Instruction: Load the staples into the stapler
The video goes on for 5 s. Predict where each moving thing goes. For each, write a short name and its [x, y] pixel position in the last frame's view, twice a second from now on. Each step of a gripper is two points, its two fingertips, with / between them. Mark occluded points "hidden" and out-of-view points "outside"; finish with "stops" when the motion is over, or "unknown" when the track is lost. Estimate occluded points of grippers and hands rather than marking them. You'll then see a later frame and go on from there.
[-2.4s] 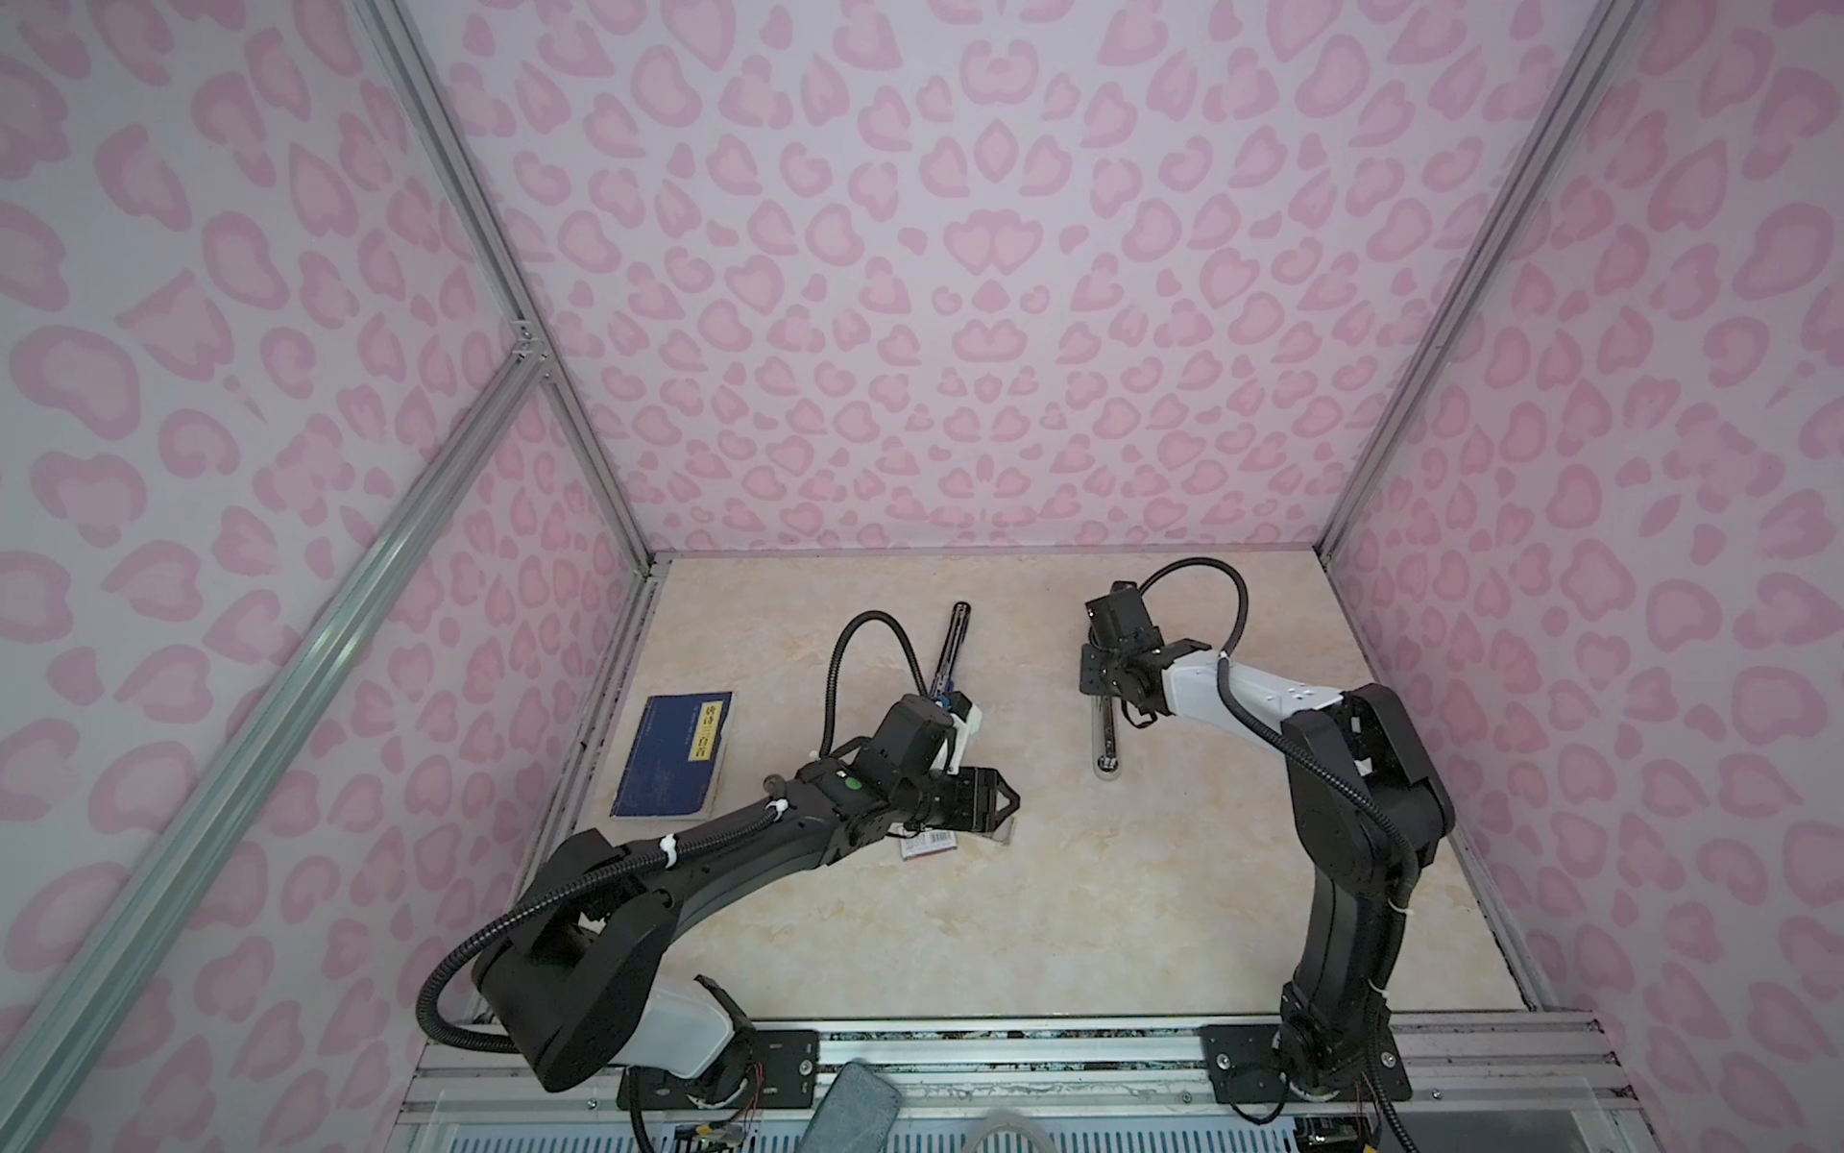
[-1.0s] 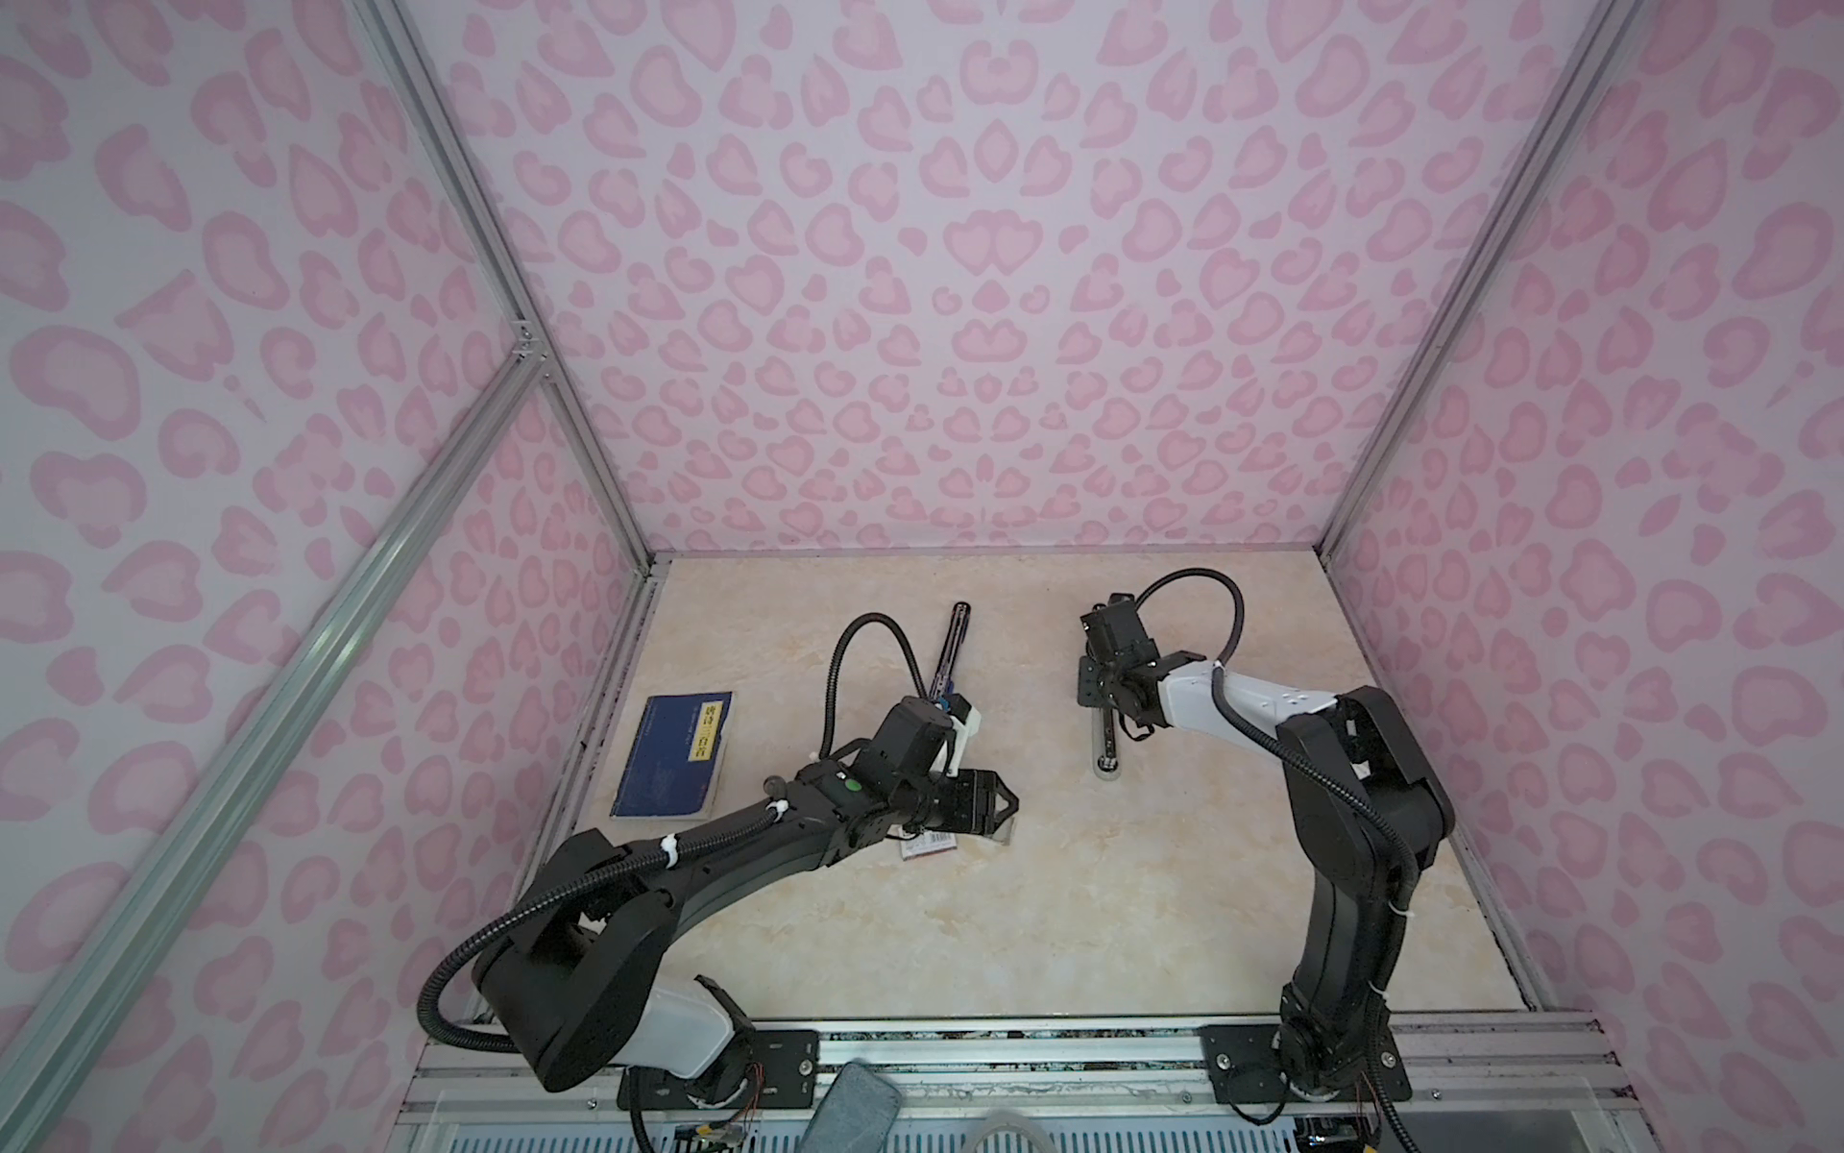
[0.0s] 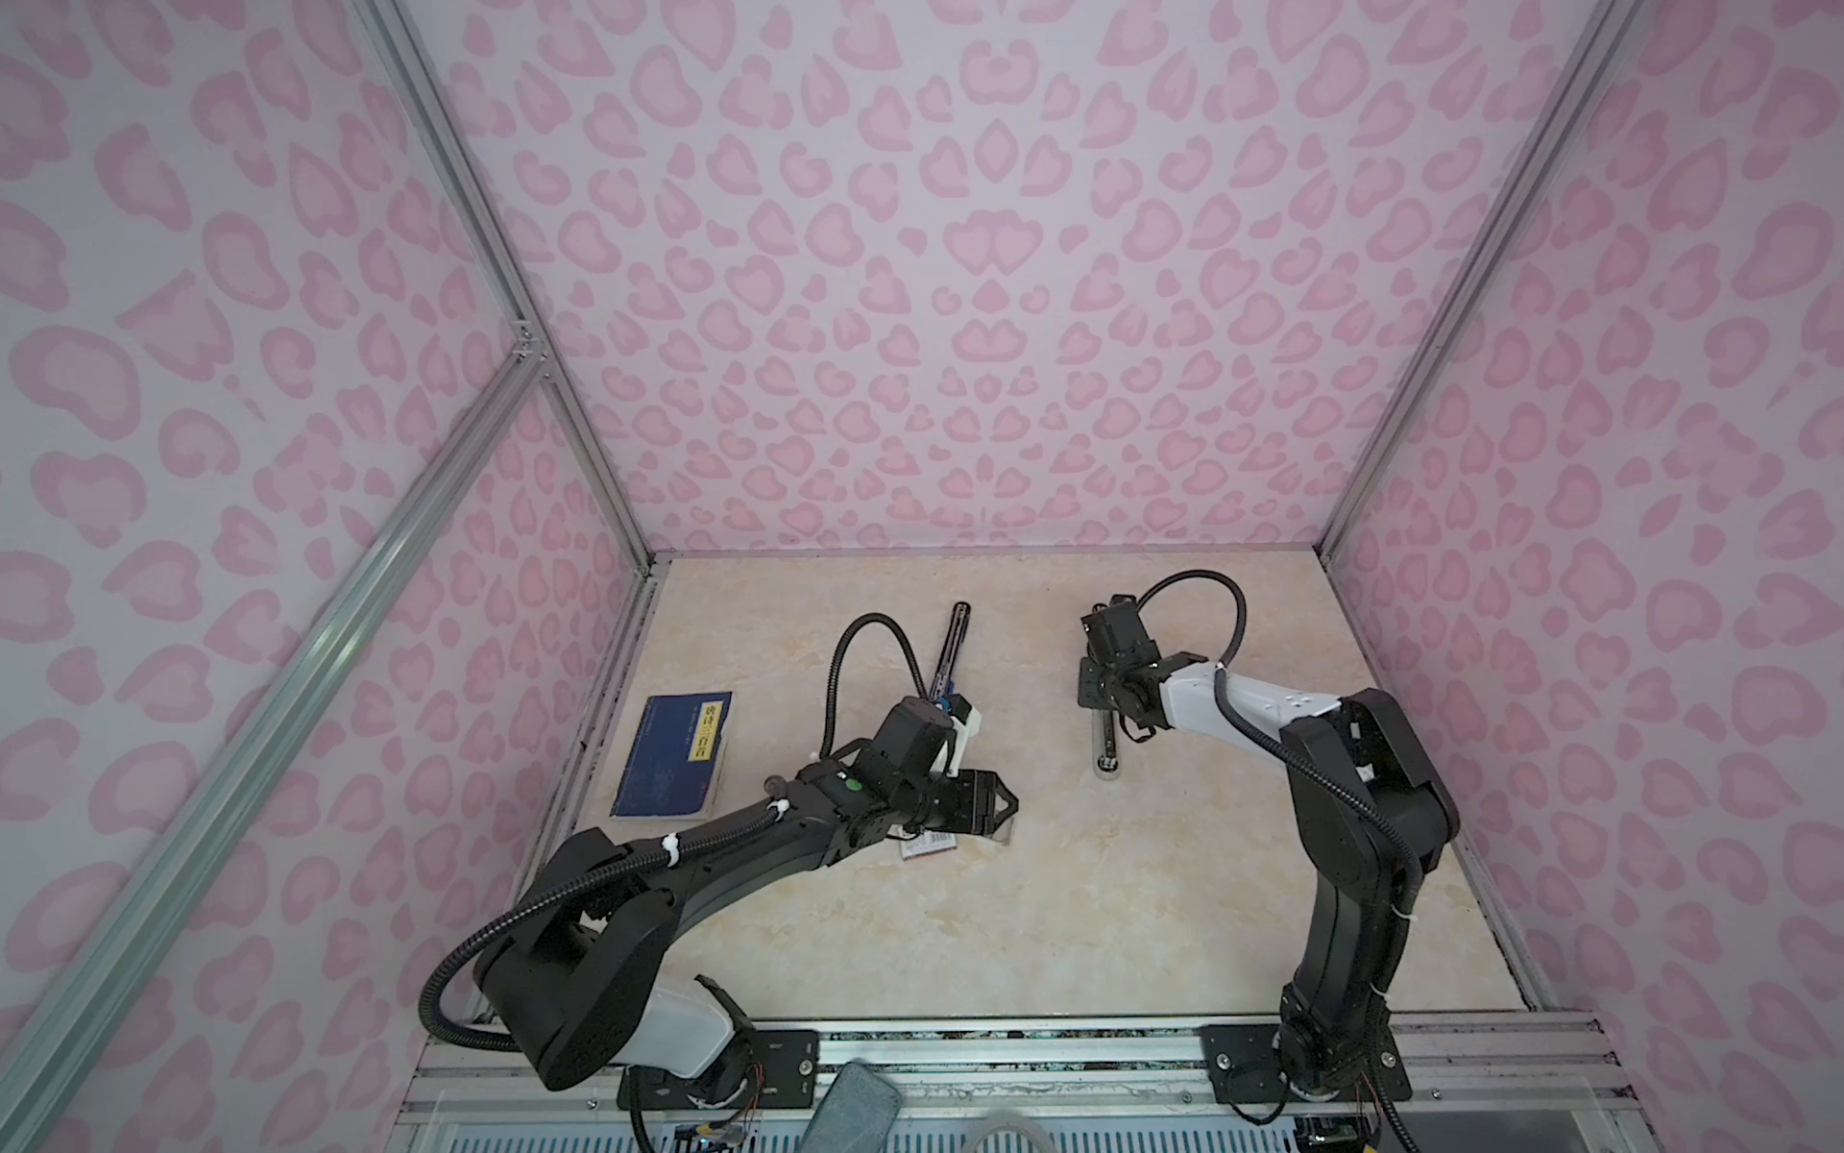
robot's left gripper: [980, 805]/[1017, 807] [980, 806]/[1016, 807] [979, 807]/[1015, 809] [979, 807]/[1015, 809] [978, 808]/[1015, 810] [979, 809]/[1015, 810] [979, 810]/[1015, 811] [979, 808]/[1015, 810] [980, 790]/[1017, 791] [947, 761]/[992, 760] [1014, 687]/[1063, 695]
robot's right gripper: [1099, 679]/[1113, 681] [1093, 670]/[1110, 671] [1091, 678]/[1106, 679] [1089, 688]/[1105, 689] [1088, 694]/[1103, 694] [1086, 704]/[1101, 704] [1087, 728]/[1101, 728] [1107, 738]/[1129, 740] [1071, 763]/[1096, 764] [1016, 748]/[1040, 747] [1143, 756]/[1181, 767]

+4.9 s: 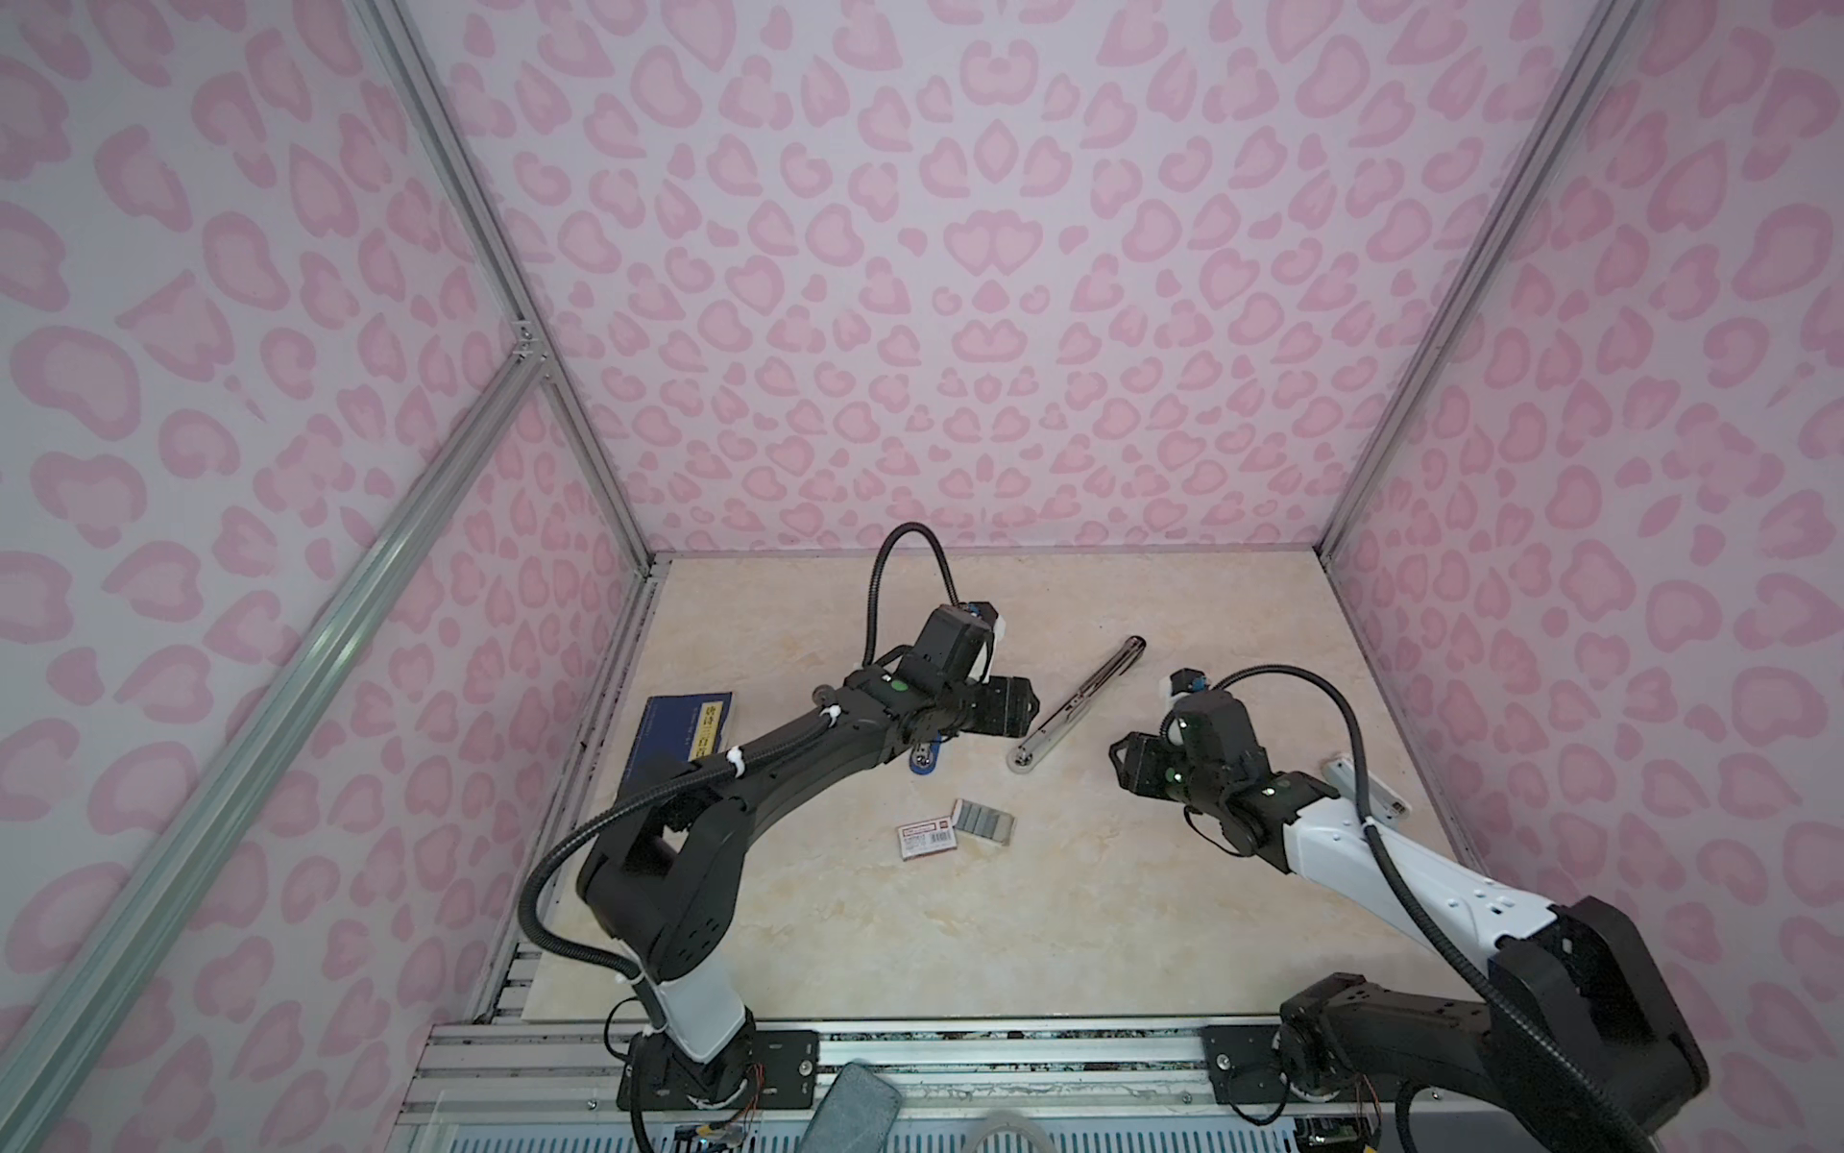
beige stapler: [1075, 706] [1078, 709] [1085, 716] [1091, 750] [1092, 760] [1092, 768] [1097, 779] [1100, 786] stops
robot's left gripper: [990, 702]/[1039, 707] [1073, 667]/[1119, 682] [1086, 695]/[1113, 707] [1100, 737]/[1114, 747] [1104, 722]/[1137, 747] [1112, 743]/[1126, 753] [1119, 749]/[1132, 759] [1128, 758]/[1141, 769] [1132, 763]/[1148, 776] [1089, 747]/[1118, 770] [1001, 807]/[1035, 831]
robot's right gripper: [1114, 750]/[1150, 757] [1189, 783]/[1228, 799] [1189, 795]/[1226, 812] [1197, 787]/[1232, 807] [1200, 779]/[1231, 803] [1195, 762]/[1221, 788] [1183, 722]/[1197, 749] [1176, 707]/[1178, 726] [1174, 710]/[1176, 724] [1173, 707]/[1178, 719] [1153, 709]/[1162, 719]

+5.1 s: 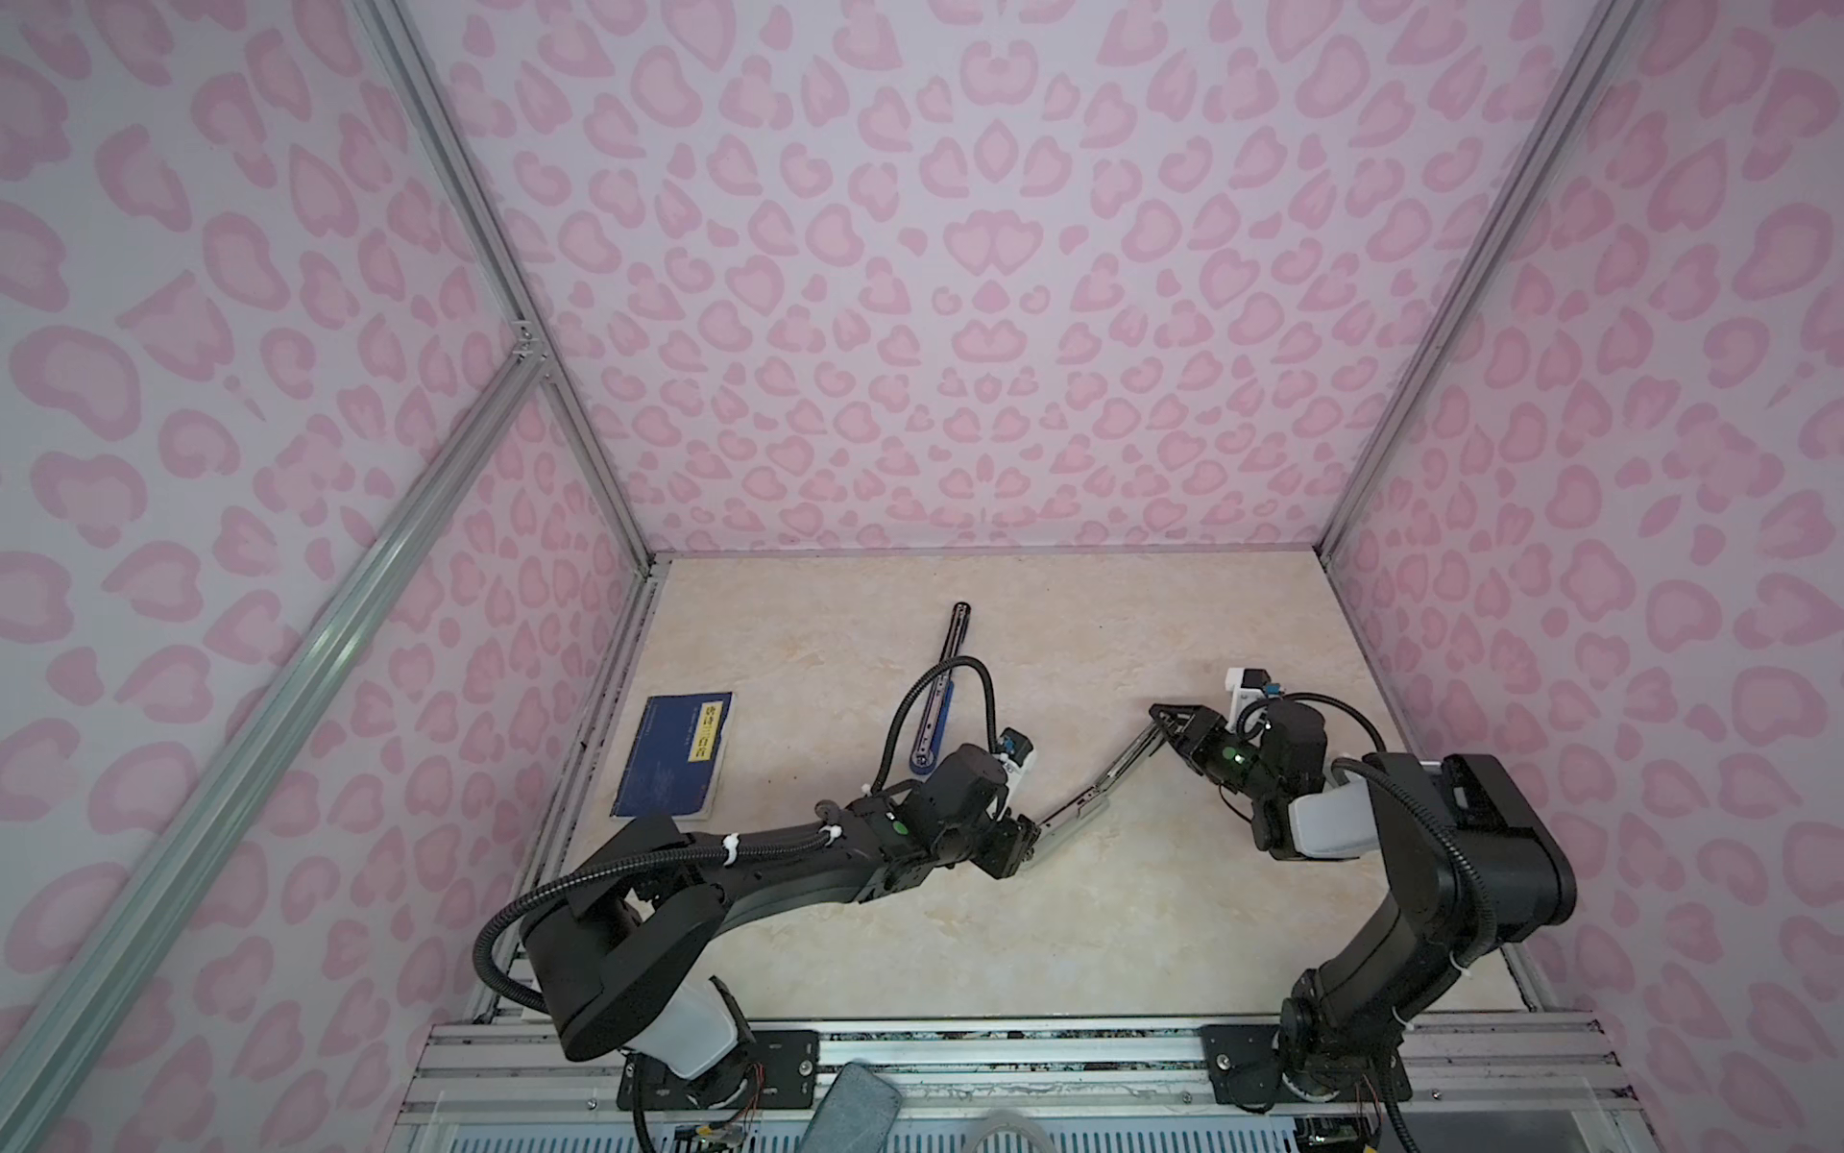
beige stapler: [1092, 796] [1093, 796] [1101, 798] [1103, 796] [1094, 799] [1079, 800] [1072, 798] [1061, 796] [1058, 753] stops
robot's left gripper: [1004, 812]/[1038, 835] [1018, 842]/[1039, 856] [1039, 845]/[1046, 850] [1043, 839]/[1051, 845] [1053, 820]/[1061, 826] [1057, 809]/[1065, 815] [1058, 803]/[1066, 809] [1052, 795]/[1060, 801] [1039, 774]/[1047, 779] [1012, 771]/[1048, 790] [1035, 749]/[1073, 768]
robot's right gripper: [1153, 709]/[1162, 719] [1153, 709]/[1163, 719] [1158, 706]/[1169, 715] [1134, 700]/[1152, 703] [1099, 720]/[1124, 715] [1080, 737]/[1107, 728] [1079, 742]/[1109, 733] [1109, 734]/[1143, 729] [1150, 750]/[1185, 753] stops

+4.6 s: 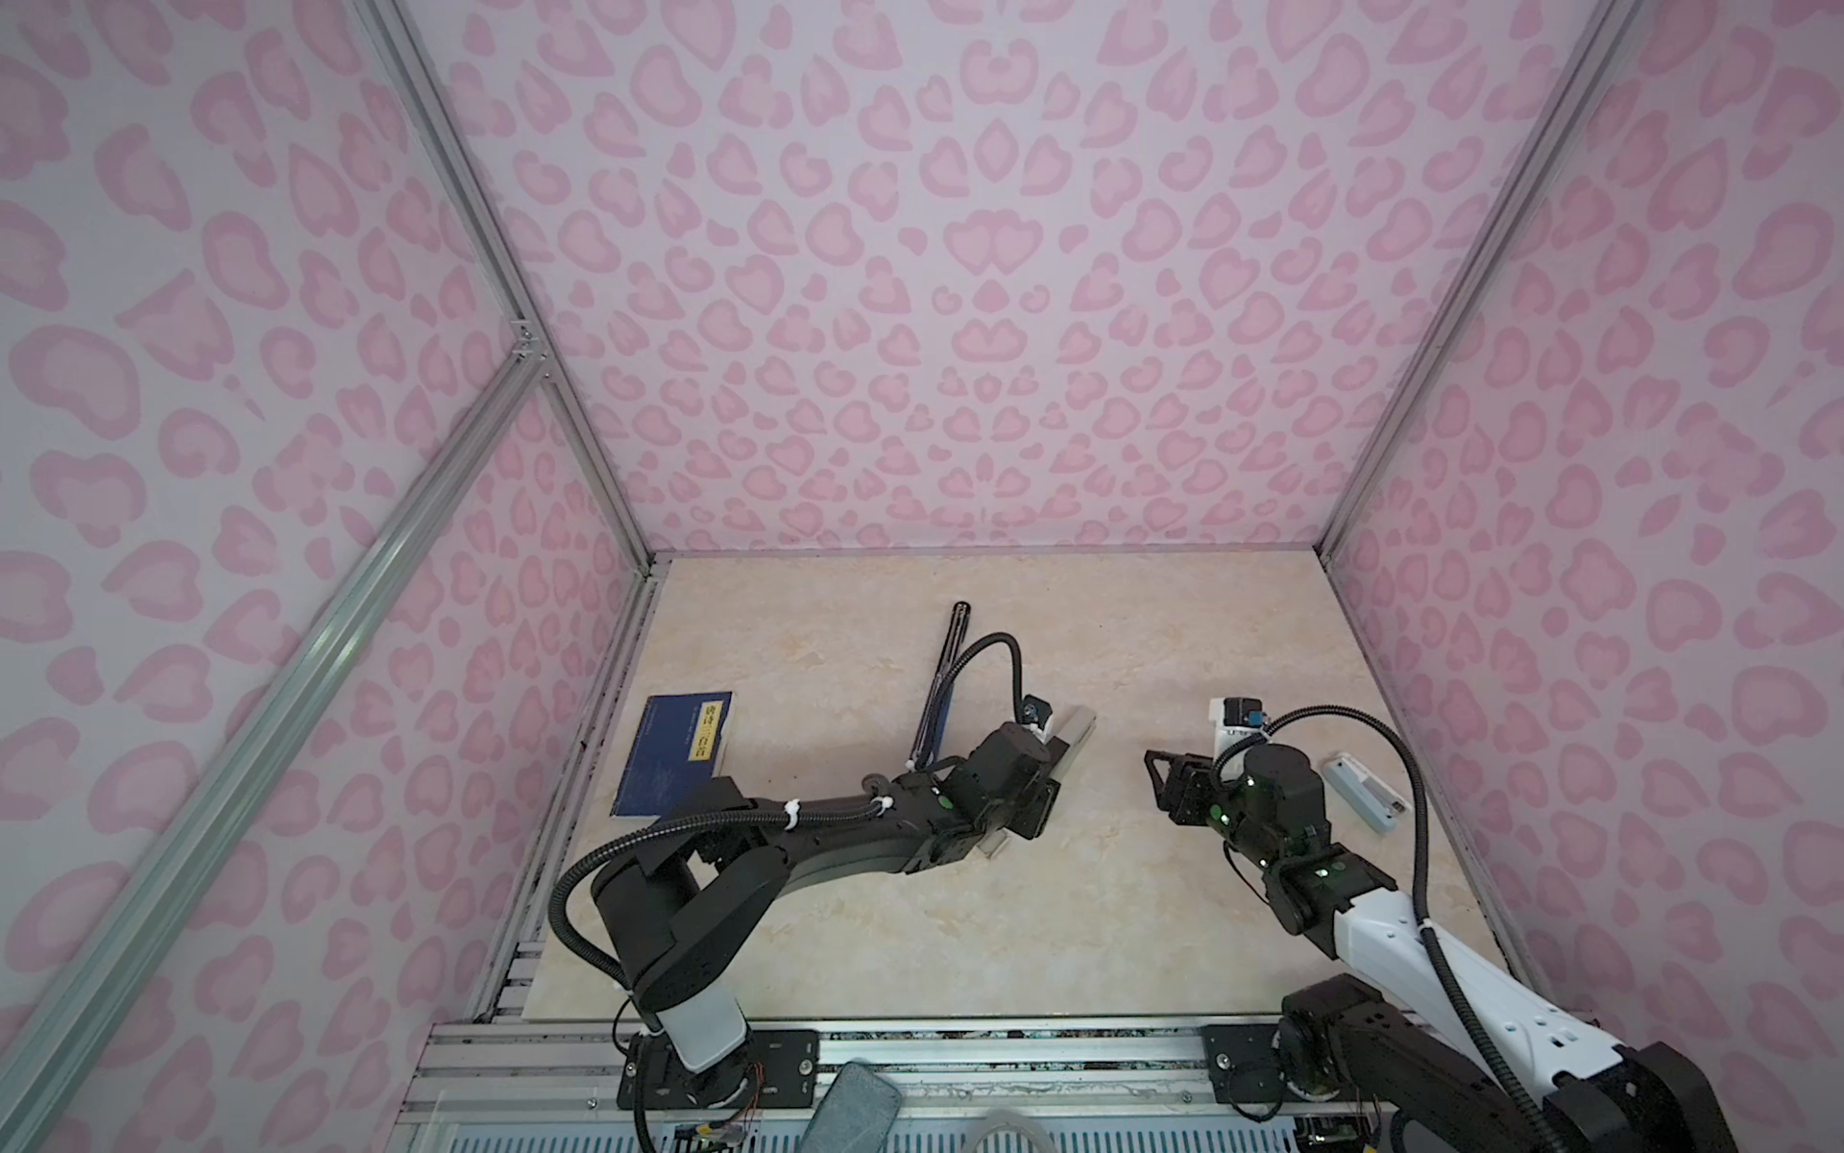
beige stapler: [1057, 747] [1064, 745] [1071, 742] [1085, 728] [1101, 709] stops
robot's left gripper: [1013, 766]/[1054, 787] [1038, 757]/[1069, 774] [1047, 769]/[1063, 777] [1057, 755]/[1073, 763] [1084, 717]/[1107, 727] [1045, 717]/[1085, 734] [977, 790]/[1006, 800] [970, 830]/[987, 837] stops
robot's right gripper: [1147, 756]/[1182, 759] [1148, 754]/[1183, 757] [1149, 757]/[1183, 760] [1153, 753]/[1188, 758] [1156, 760]/[1190, 766] [1145, 765]/[1179, 769] [1095, 791]/[1123, 787] stops

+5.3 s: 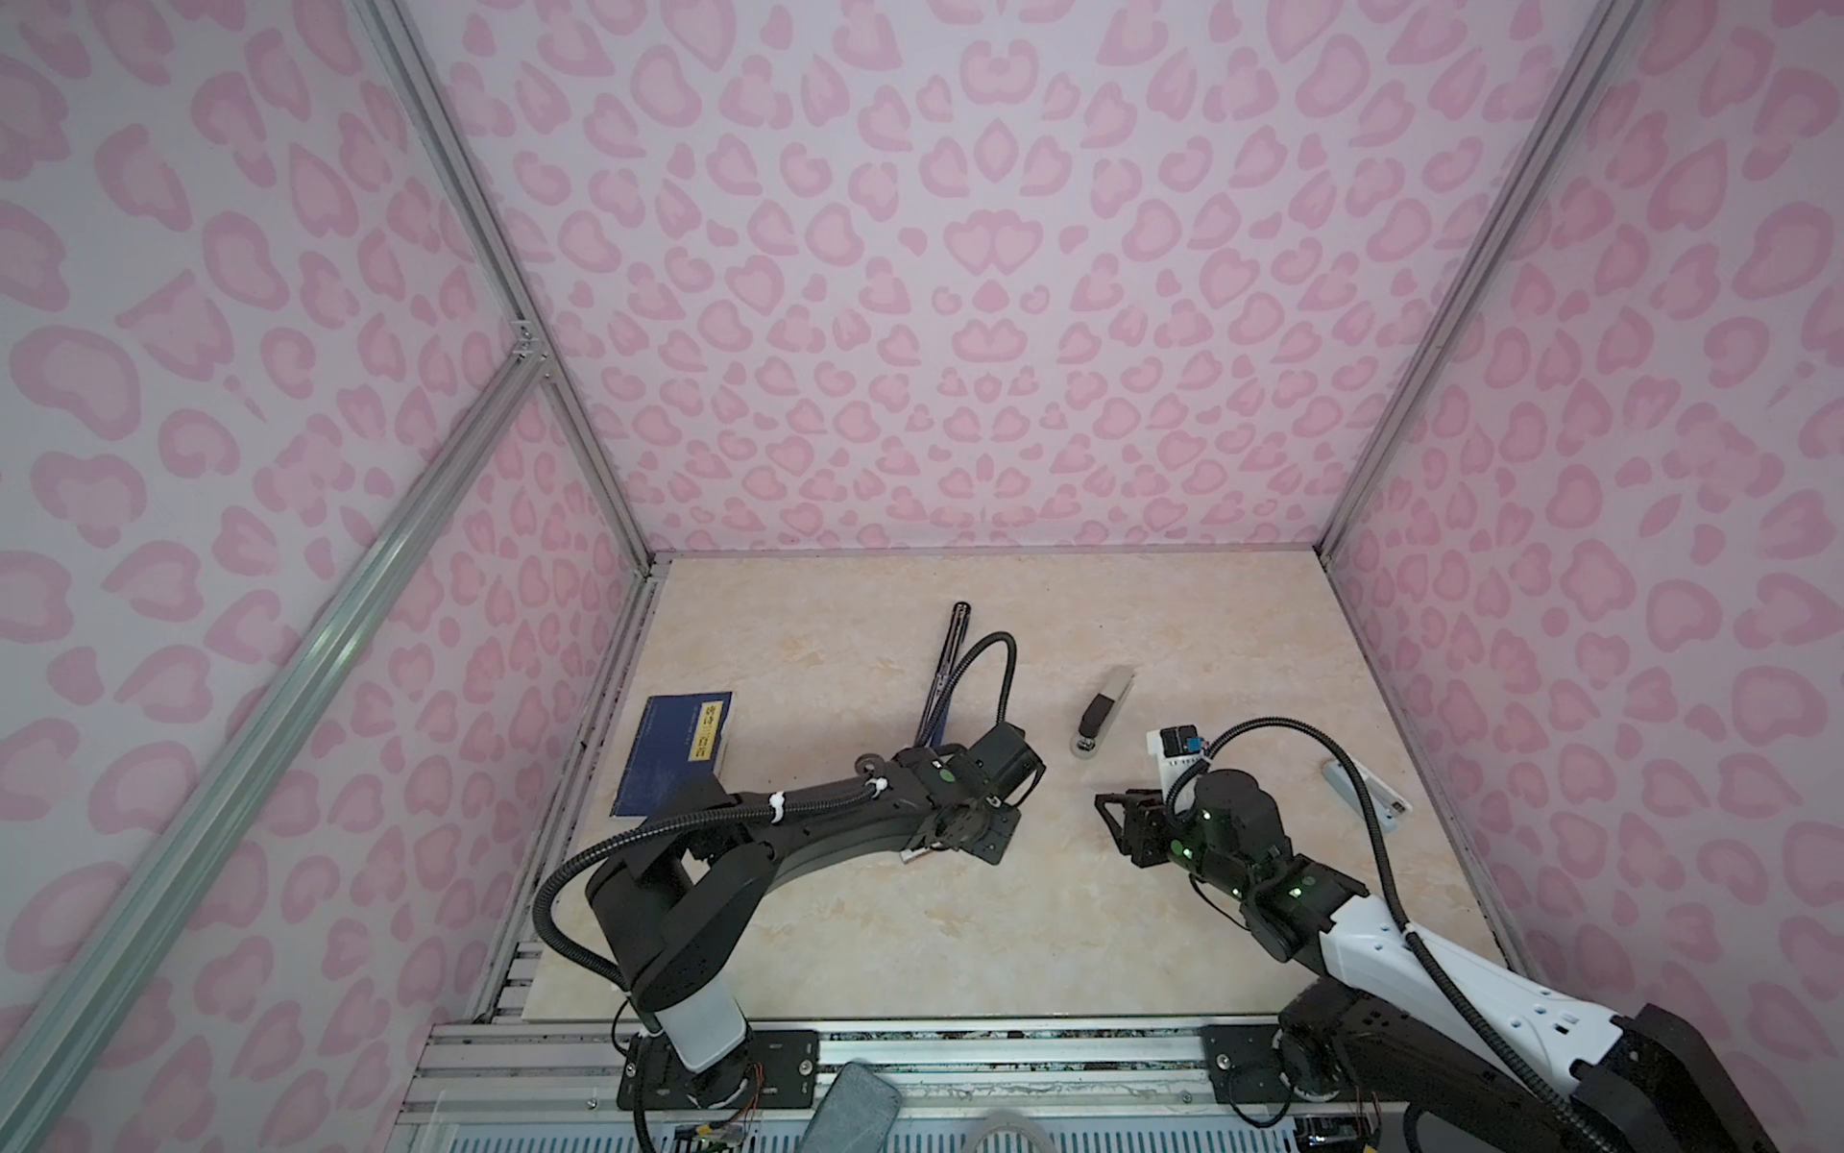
robot's left gripper: [983, 825]/[984, 825] [1007, 785]/[1008, 785] [1042, 758]/[1043, 758] [1059, 763]/[1060, 764] [1061, 761]/[1062, 762] [1060, 758]/[1060, 758] [1061, 755]/[1062, 756] [1056, 750]/[1061, 753] [1037, 746]/[1046, 750] [938, 721]/[994, 718] [911, 712]/[970, 706]
robot's right gripper: [1096, 800]/[1124, 796] [1101, 754]/[1127, 756] [1089, 704]/[1092, 706] [1078, 709]/[1071, 706] [1067, 731]/[1059, 725] [1066, 732]/[1059, 729] [1064, 732]/[1059, 730] [1064, 732]/[1060, 730] [1070, 726]/[1067, 724] [1082, 717]/[1080, 715] [1085, 736]/[1084, 733]

